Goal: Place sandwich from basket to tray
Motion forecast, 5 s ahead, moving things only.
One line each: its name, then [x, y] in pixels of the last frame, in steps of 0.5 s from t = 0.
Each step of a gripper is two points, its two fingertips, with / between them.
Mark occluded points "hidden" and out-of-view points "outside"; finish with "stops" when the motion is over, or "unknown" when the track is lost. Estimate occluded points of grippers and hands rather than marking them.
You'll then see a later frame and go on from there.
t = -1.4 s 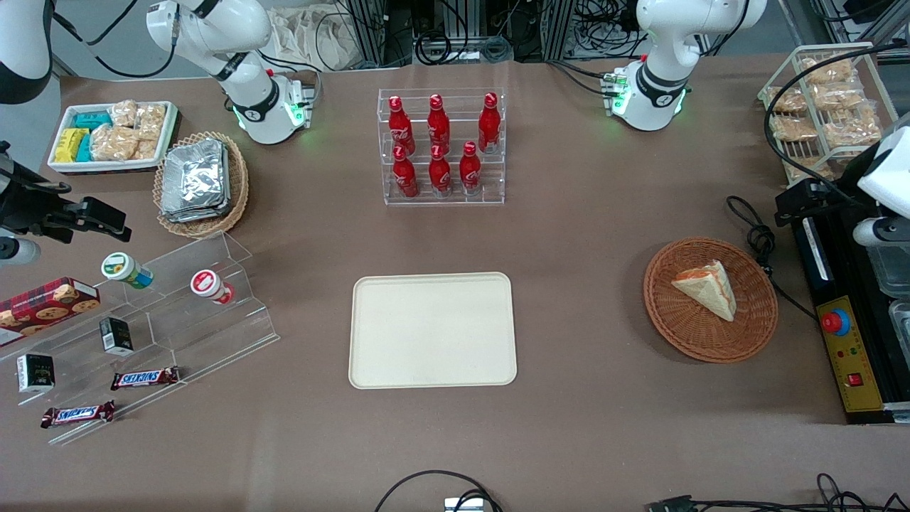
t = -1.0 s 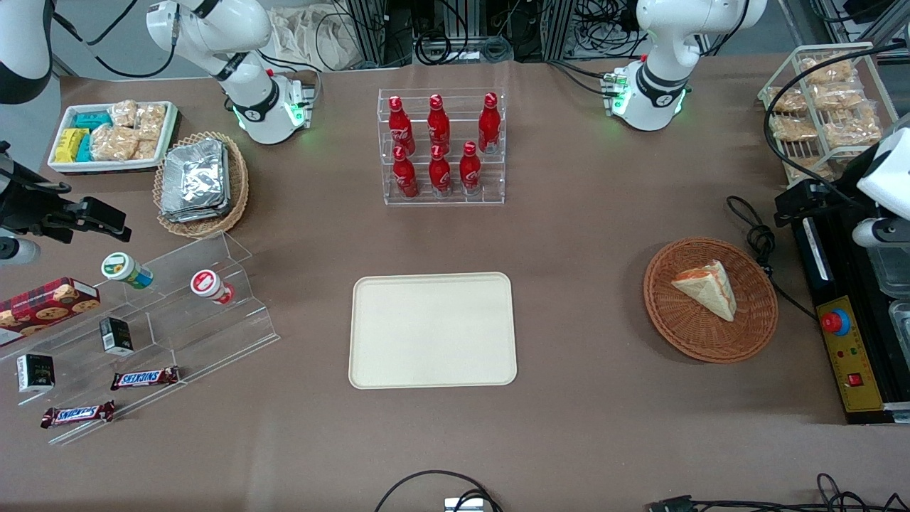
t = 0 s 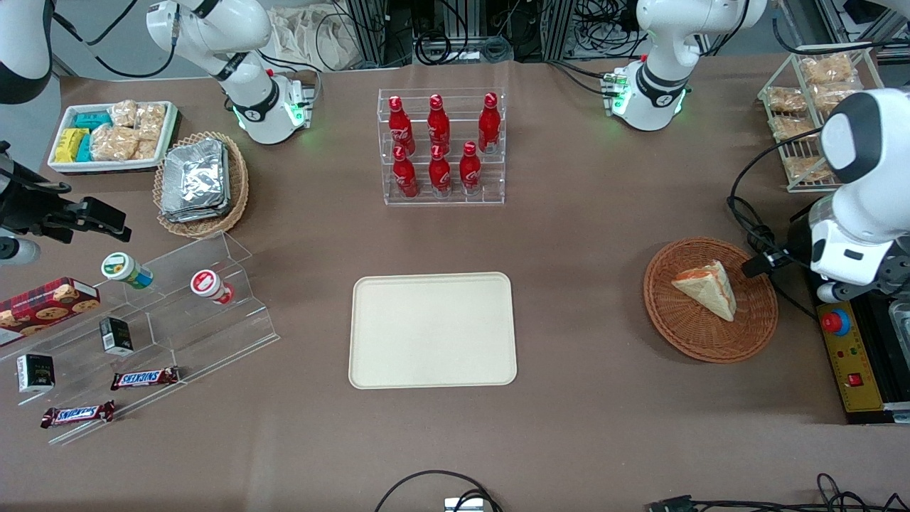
triangular sandwich: [710, 289] [710, 289] [710, 289] [710, 289] [710, 289] [710, 289] [710, 291] [711, 294] [712, 297] [671, 300] [619, 307]
gripper: [747, 272]/[789, 253] [724, 282]/[755, 258] [711, 286]/[739, 261] [702, 291]/[728, 265] [695, 293]/[719, 268] [700, 290]/[714, 275] [707, 285]/[713, 280] [717, 277]/[725, 274] [707, 282]/[717, 280] [677, 277]/[688, 276] [617, 279]/[628, 281]

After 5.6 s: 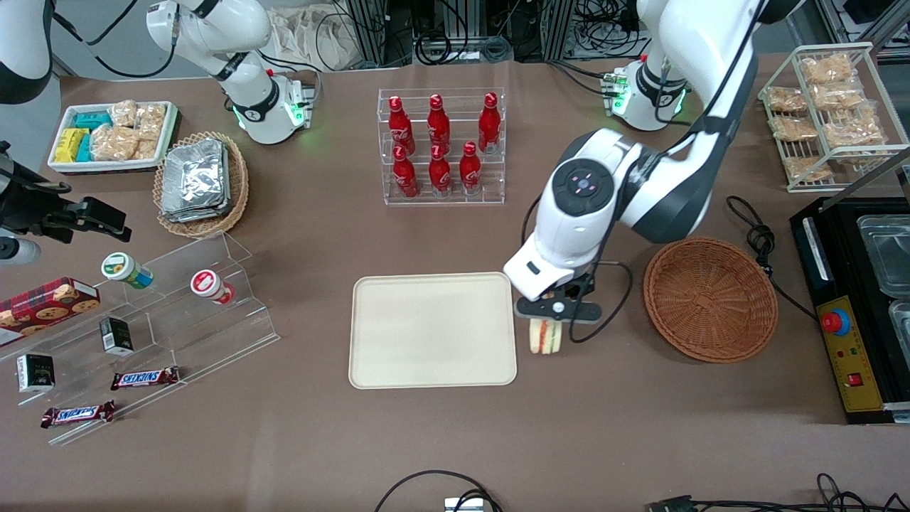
triangular sandwich: [545, 326] [510, 327] [492, 324] [489, 322] [488, 321] [488, 321] hidden hidden [488, 321] stops
gripper: [543, 299]/[554, 300] [510, 304]/[520, 305] [489, 308]/[498, 309] [482, 310]/[492, 311] [475, 308]/[495, 310] [463, 313]/[501, 311] [482, 331]/[524, 326] [553, 339]/[600, 322] [627, 337]/[678, 320] [678, 326]/[732, 309] [701, 315]/[756, 299]

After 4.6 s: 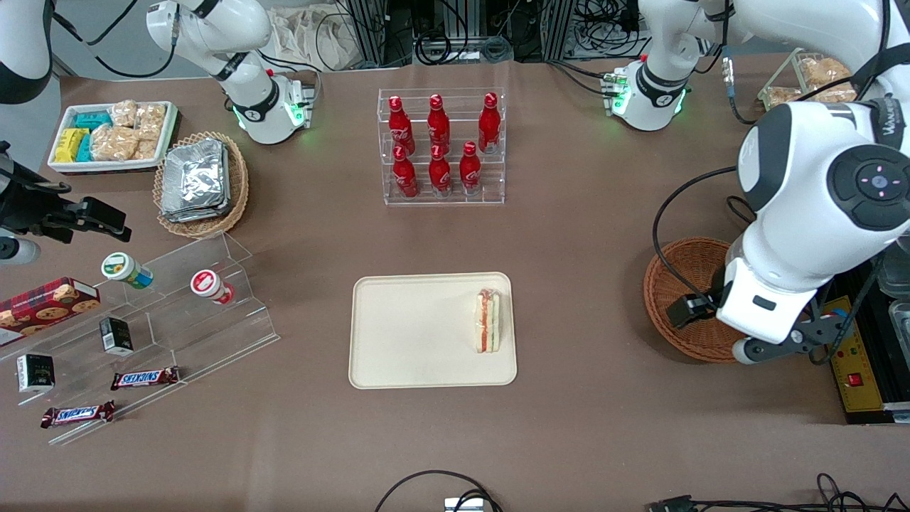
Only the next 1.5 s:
gripper: [680, 324]/[734, 308] [712, 315]/[767, 298] [755, 282]/[812, 273] [781, 234]/[843, 231]

